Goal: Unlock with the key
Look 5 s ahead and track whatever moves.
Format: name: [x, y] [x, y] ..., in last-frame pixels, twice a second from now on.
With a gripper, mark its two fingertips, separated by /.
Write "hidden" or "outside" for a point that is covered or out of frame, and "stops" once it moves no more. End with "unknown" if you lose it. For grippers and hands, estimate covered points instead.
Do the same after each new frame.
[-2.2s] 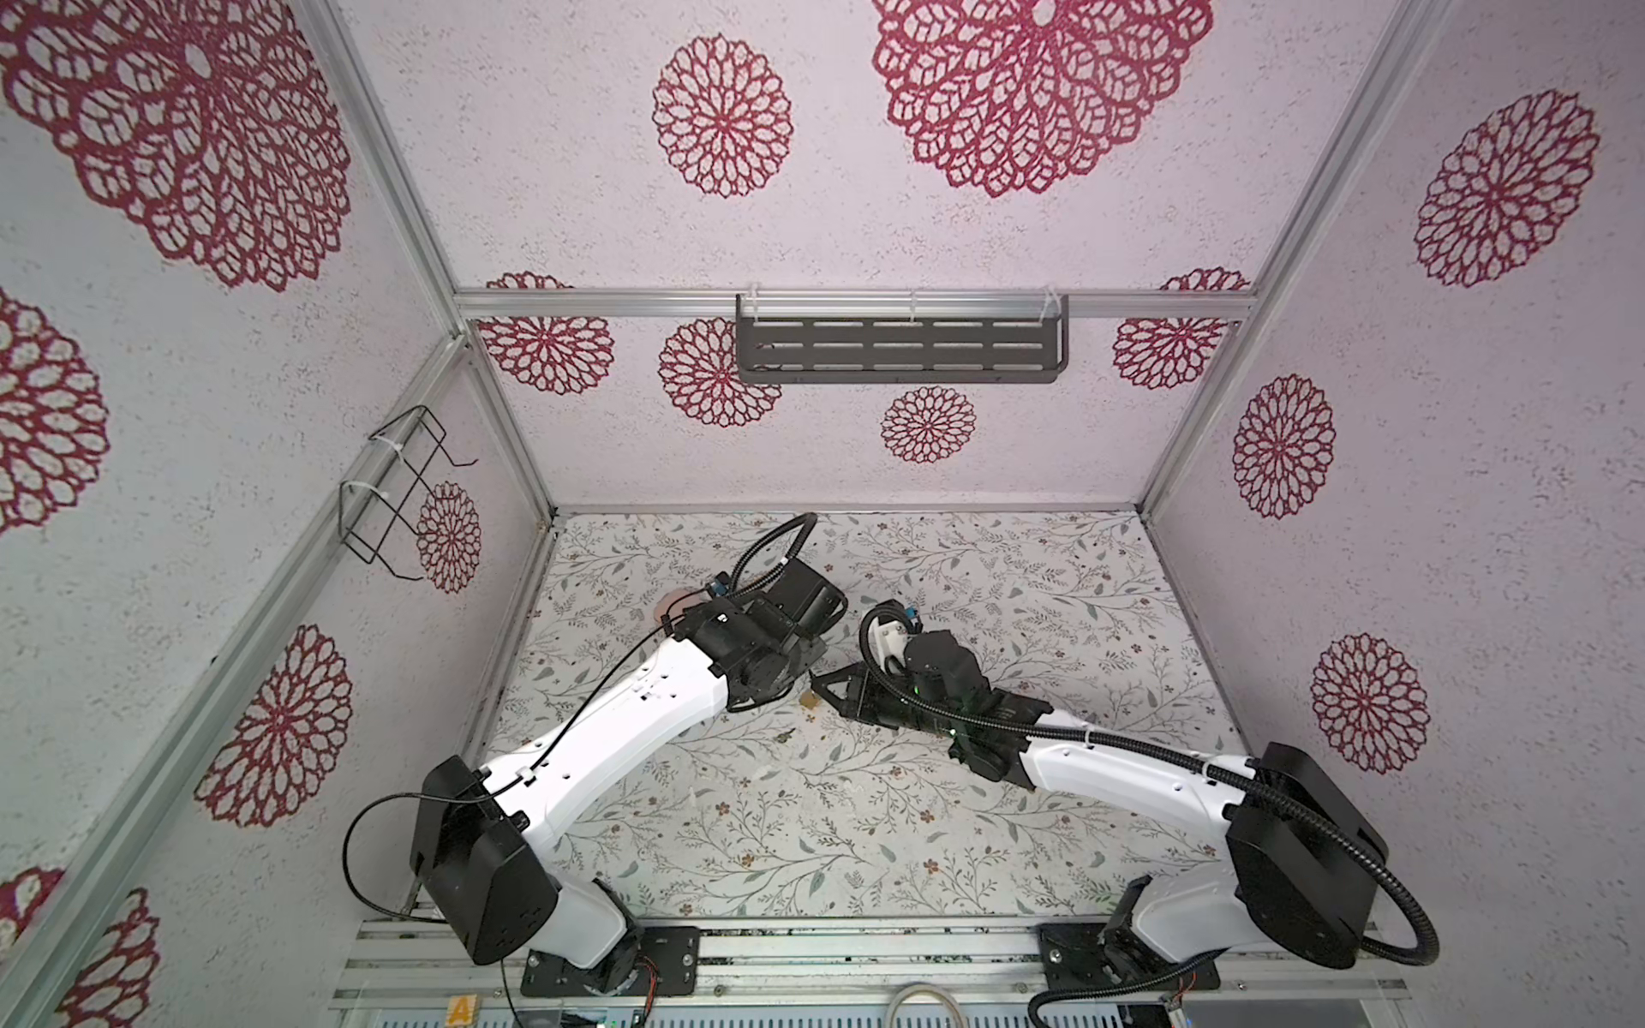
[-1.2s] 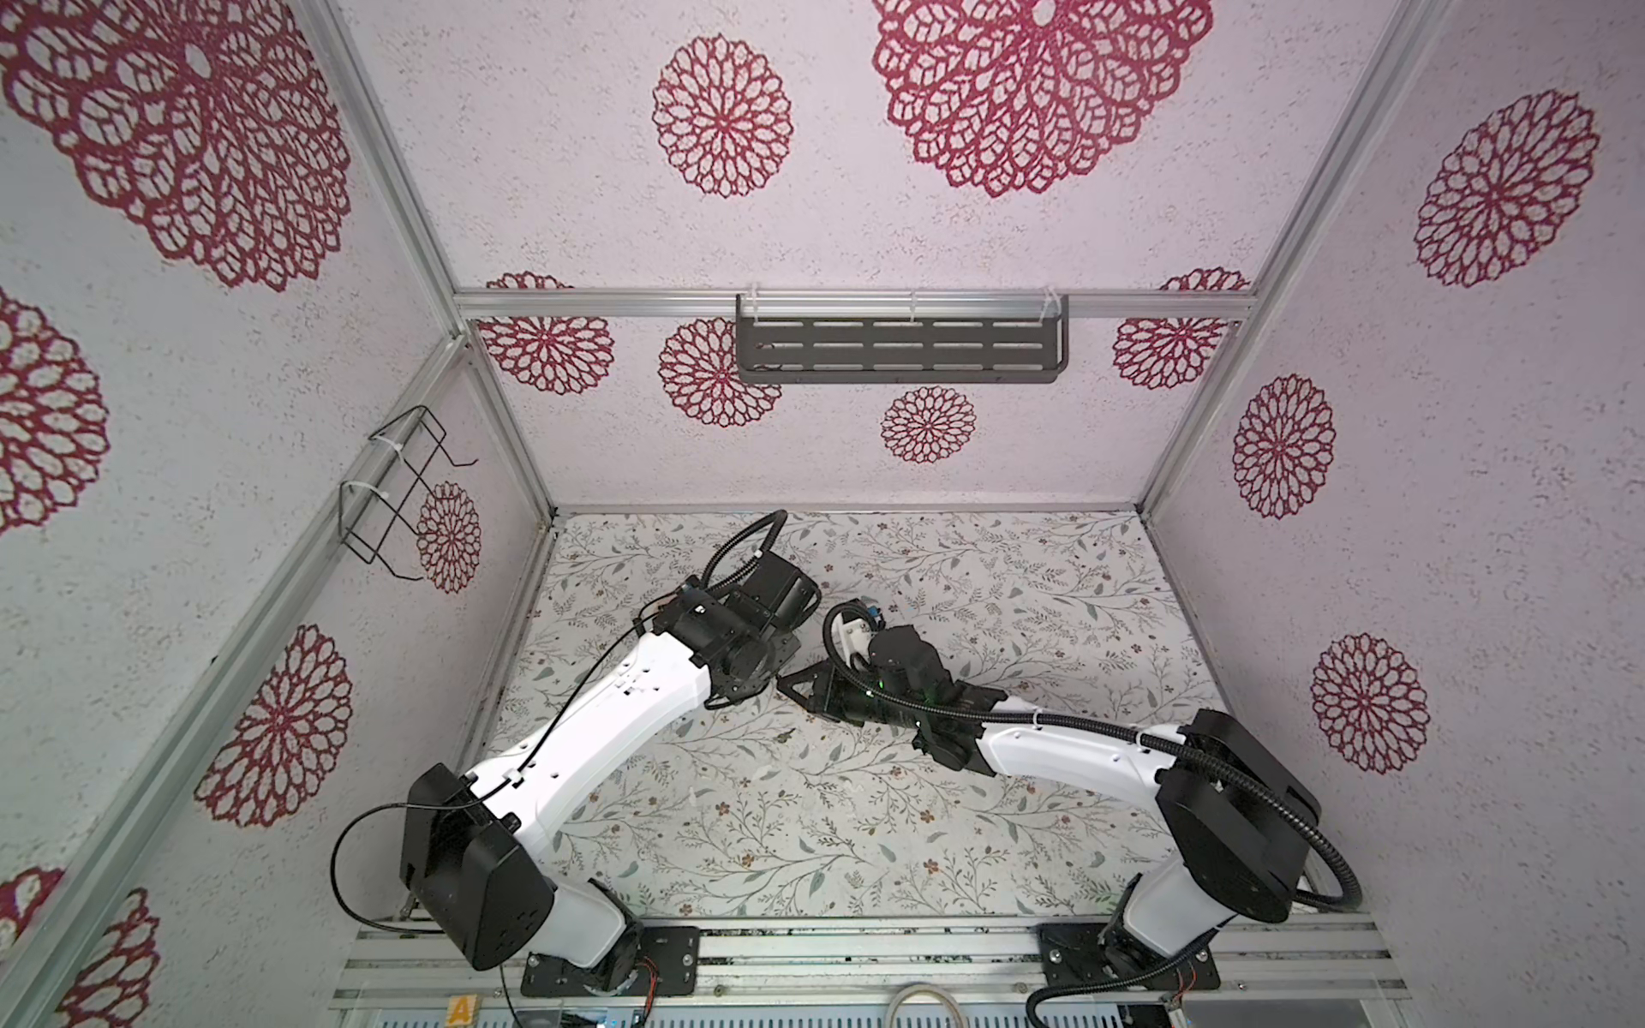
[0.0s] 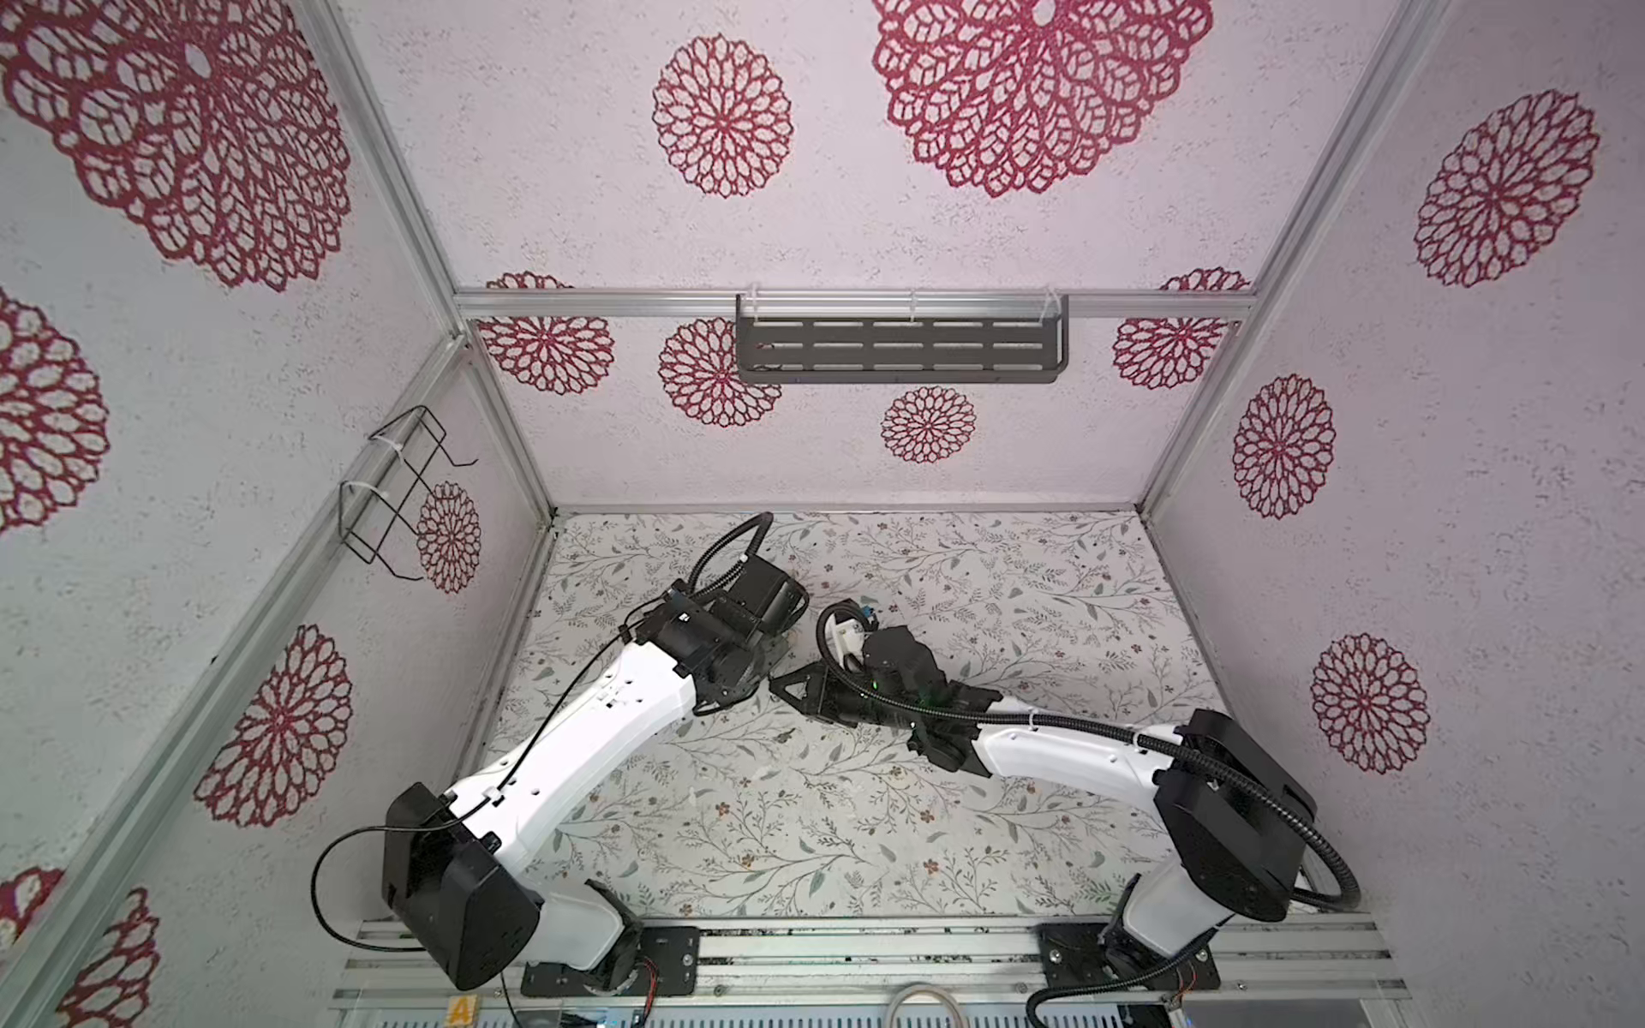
robot's left gripper: [740, 668]/[757, 651] [735, 670]/[751, 652] [736, 667]/[752, 650] [737, 667]/[752, 649] [741, 668]/[756, 650] [745, 670]/[762, 653] [751, 679]/[769, 664] [758, 696]/[774, 679] [765, 702]/[778, 683] [760, 690]/[777, 674] [733, 701]/[749, 684]

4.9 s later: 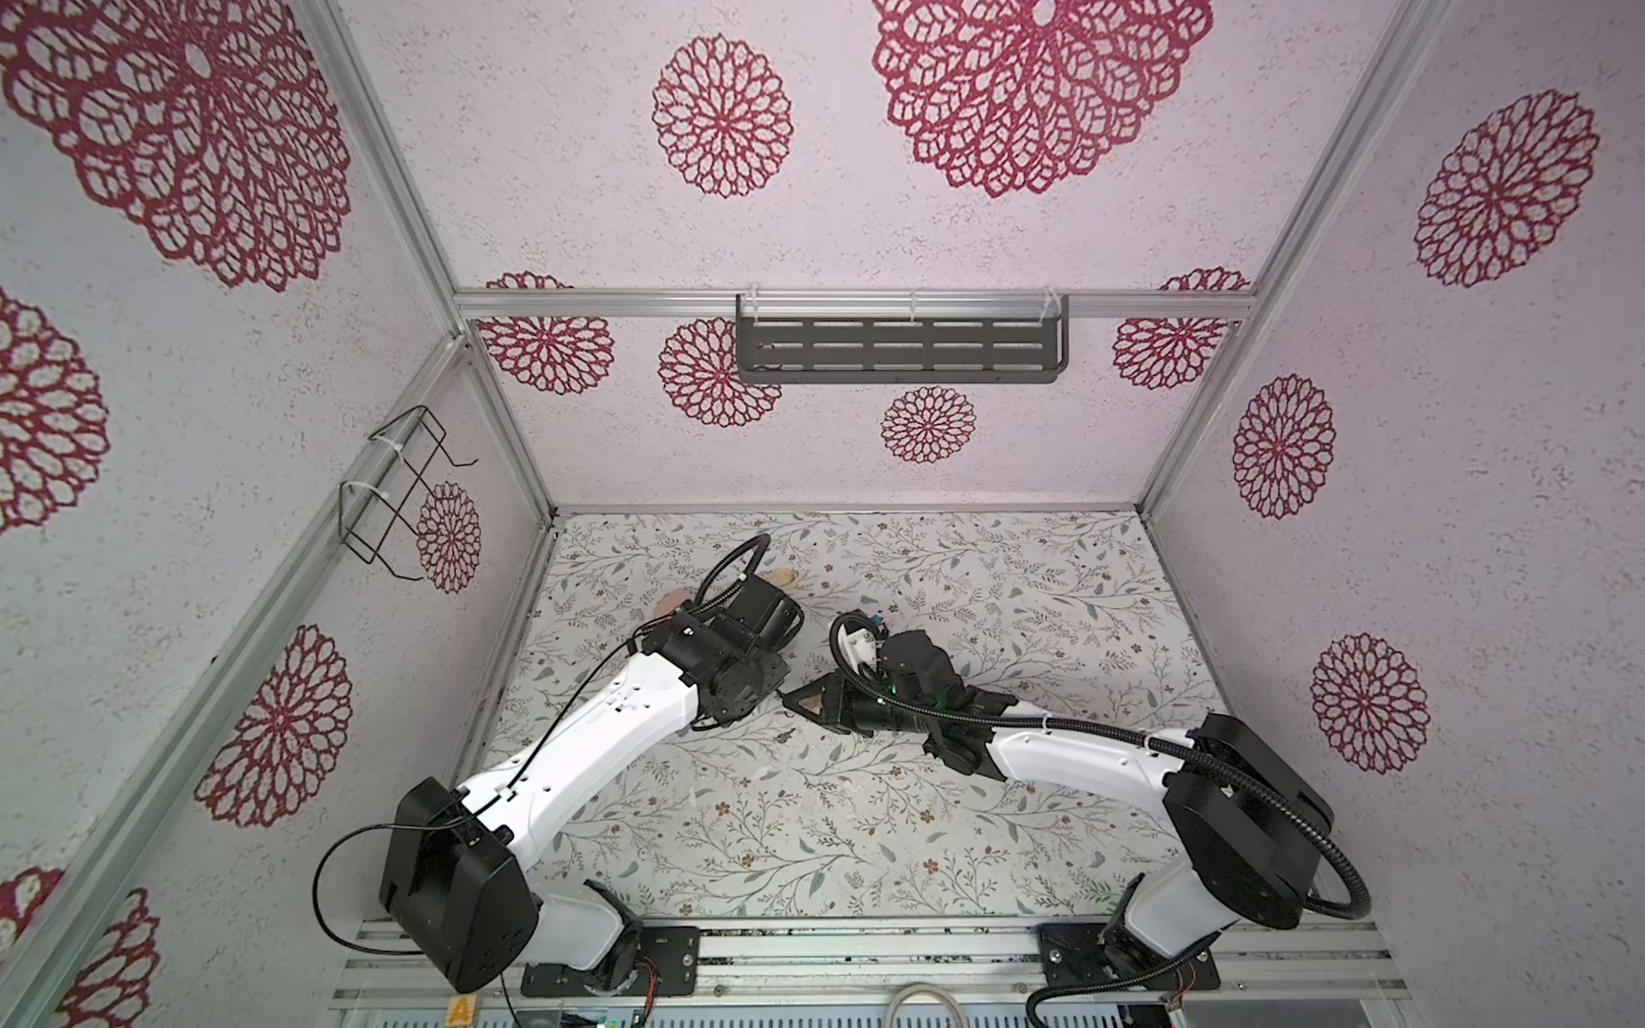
small black padlock: [769, 686] [734, 695] [709, 708] stops
small metal key: [779, 696] [754, 710] [728, 725] [714, 728] stops
robot's left gripper: [743, 692]/[760, 676] [697, 710]/[710, 691] stops
robot's right gripper: [786, 701]/[787, 702] [755, 717]/[756, 718] [731, 736]/[732, 737] stops

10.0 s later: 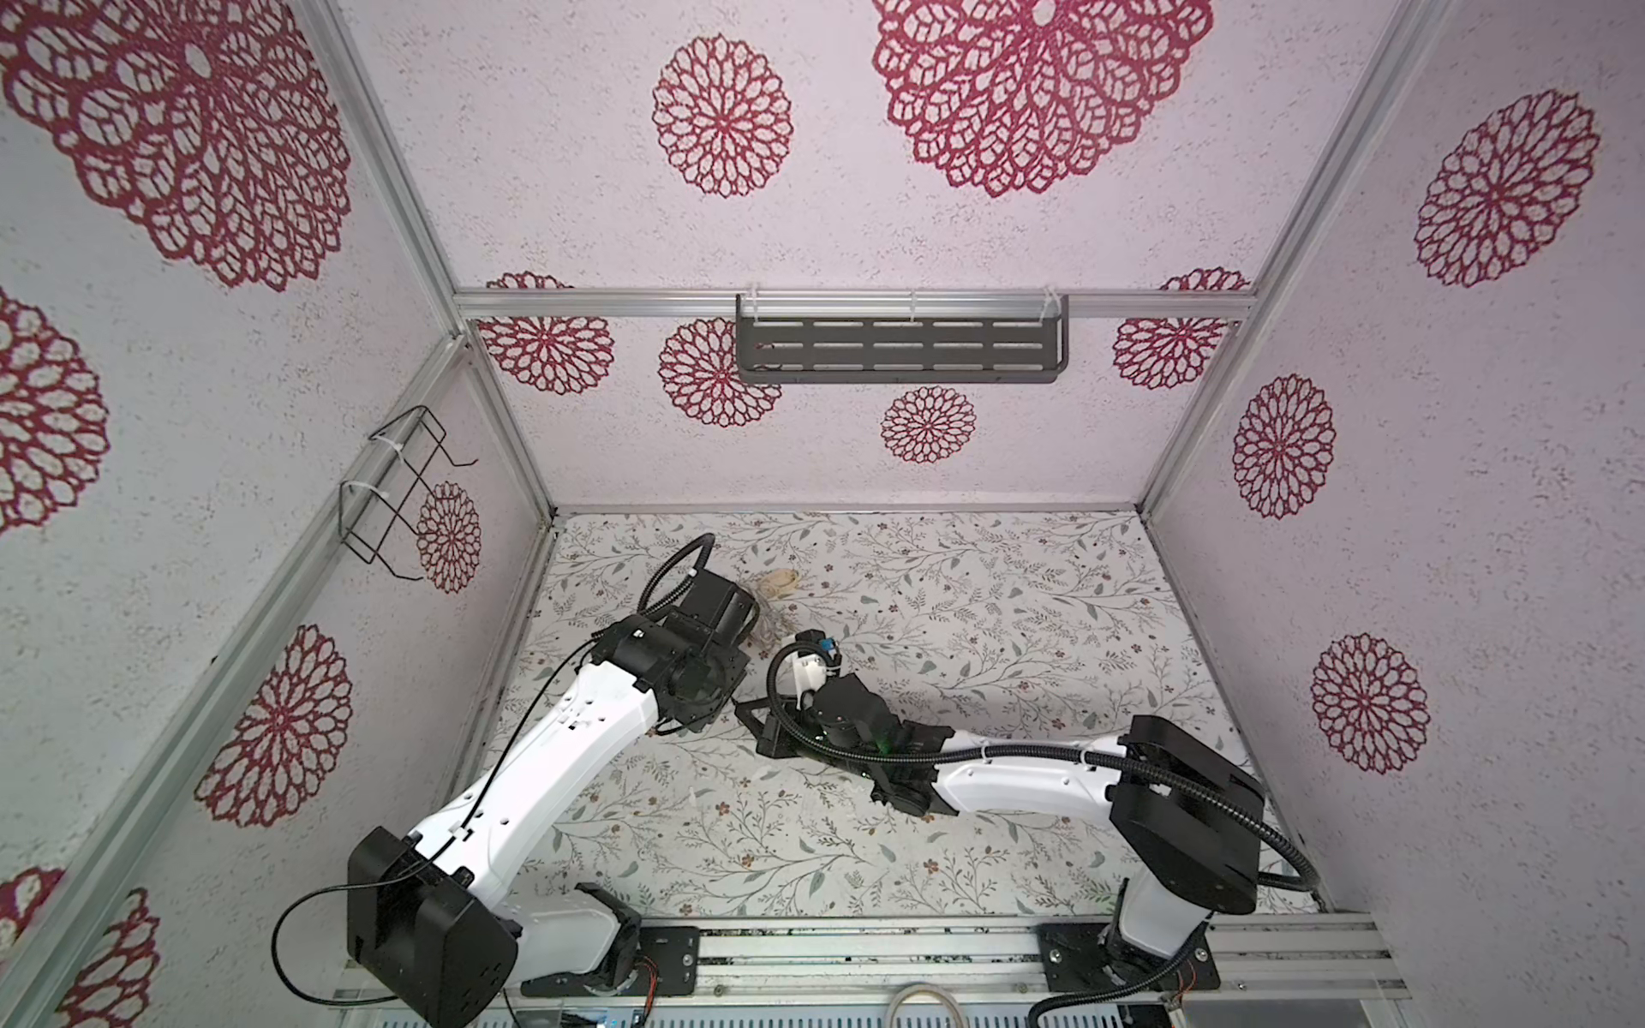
small black padlock: [725, 694] [721, 698] [722, 706] [734, 721] [737, 725] [736, 723] [736, 713] [739, 687] [739, 665] stops
small metal key: [735, 702] [730, 707] [730, 714] [742, 729] [745, 732] [744, 729] [744, 716] [748, 689] [747, 667] stops
robot's left gripper: [717, 700]/[731, 681] [710, 703]/[724, 683] [712, 706]/[727, 687] [726, 723]/[743, 708] [725, 728]/[743, 714] [730, 722]/[748, 707] [729, 716]/[745, 698] [734, 686]/[745, 666] [726, 662]/[737, 642] [737, 653]/[750, 635] [731, 660]/[752, 629]
robot's right gripper: [738, 707]/[740, 707] [732, 711]/[733, 711] [733, 714]/[735, 714] [749, 734]/[750, 735] [750, 735]/[751, 735] [747, 723]/[748, 724] [747, 714]/[747, 715] [751, 686]/[751, 686] [740, 667]/[741, 667] stops

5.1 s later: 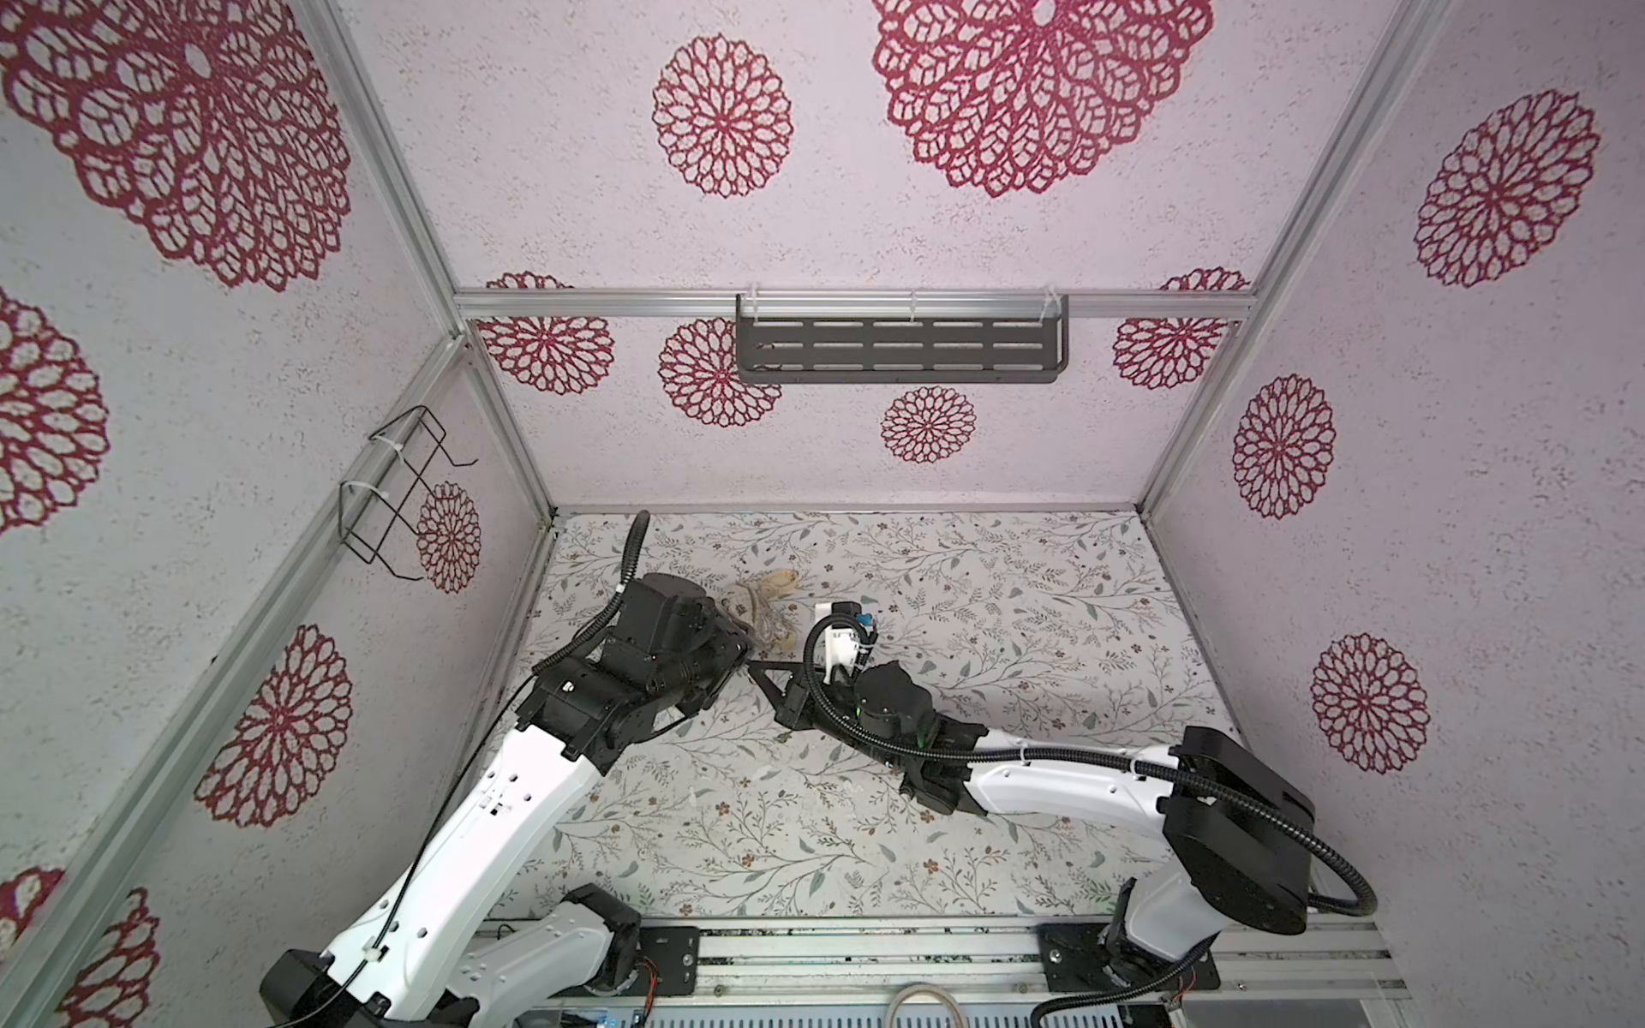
small black padlock: [740, 660] [740, 666] [745, 653] [775, 620] [823, 628] [834, 632] [844, 635] [847, 636] [851, 640] hidden hidden
small metal key: [748, 663] [748, 668] [755, 659] [789, 630] [833, 625] [844, 626] [854, 630] [860, 642] [852, 652] [795, 712] [738, 773]
robot's left gripper: [730, 663]/[753, 630] [732, 668]/[751, 643] [731, 657]/[747, 640] [769, 623]/[789, 623] [826, 614]/[845, 625] [835, 622]/[853, 637] [834, 630]/[851, 645] [840, 630]/[856, 646] [837, 627]/[854, 643] [792, 645]/[813, 653] [713, 756]/[736, 754]
robot's right gripper: [750, 669]/[751, 670] [750, 675]/[751, 675] [748, 676]/[761, 675] [831, 596]/[869, 597] [818, 607]/[868, 597] [832, 593]/[887, 577] [861, 596]/[915, 577] [867, 596]/[921, 574] [858, 611]/[910, 589] [896, 639]/[949, 622] [850, 702]/[895, 696]

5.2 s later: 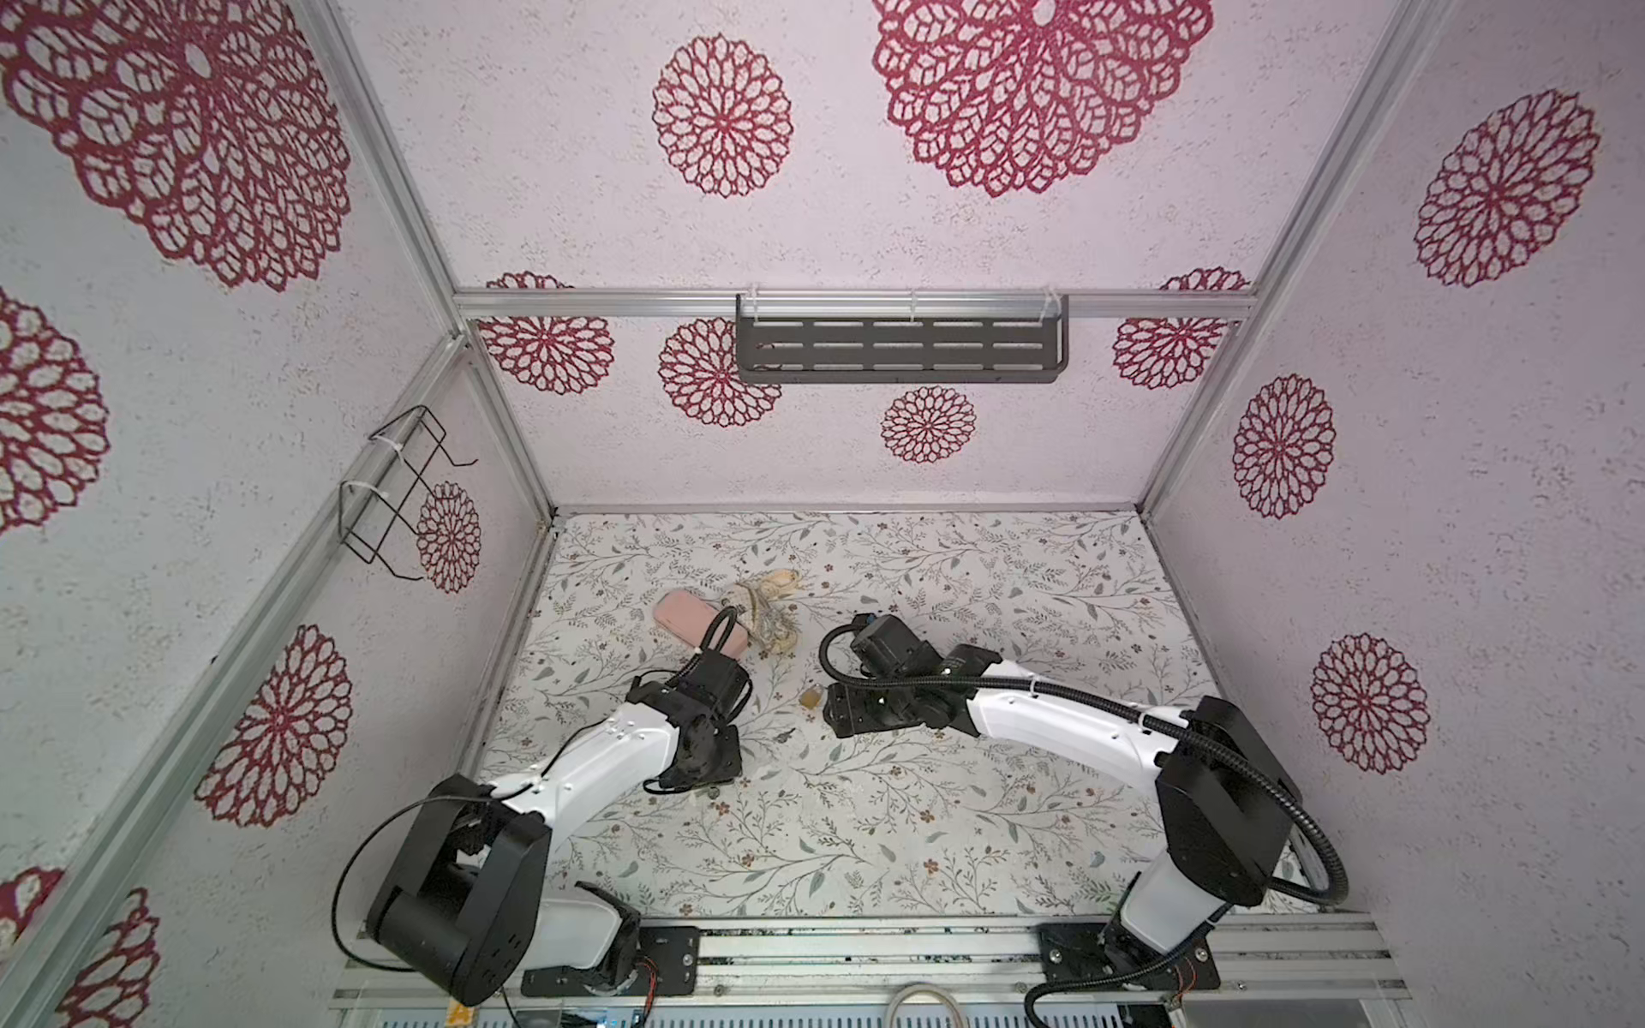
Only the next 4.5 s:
robot's left gripper: [702, 777]/[724, 773] [697, 786]/[729, 780] [664, 726]/[700, 709] [652, 704]/[683, 684] [657, 698]/[687, 678] [664, 693]/[691, 673] [670, 693]/[697, 673] [678, 693]/[704, 673] [690, 691]/[715, 670] [727, 687]/[747, 665]
robot's right gripper: [827, 716]/[871, 710] [815, 719]/[860, 714] [762, 735]/[801, 735] [760, 735]/[798, 735] [788, 742]/[827, 739] [807, 743]/[842, 741] [803, 732]/[823, 732] [807, 736]/[817, 736] [812, 735]/[814, 735] [820, 720]/[821, 719]

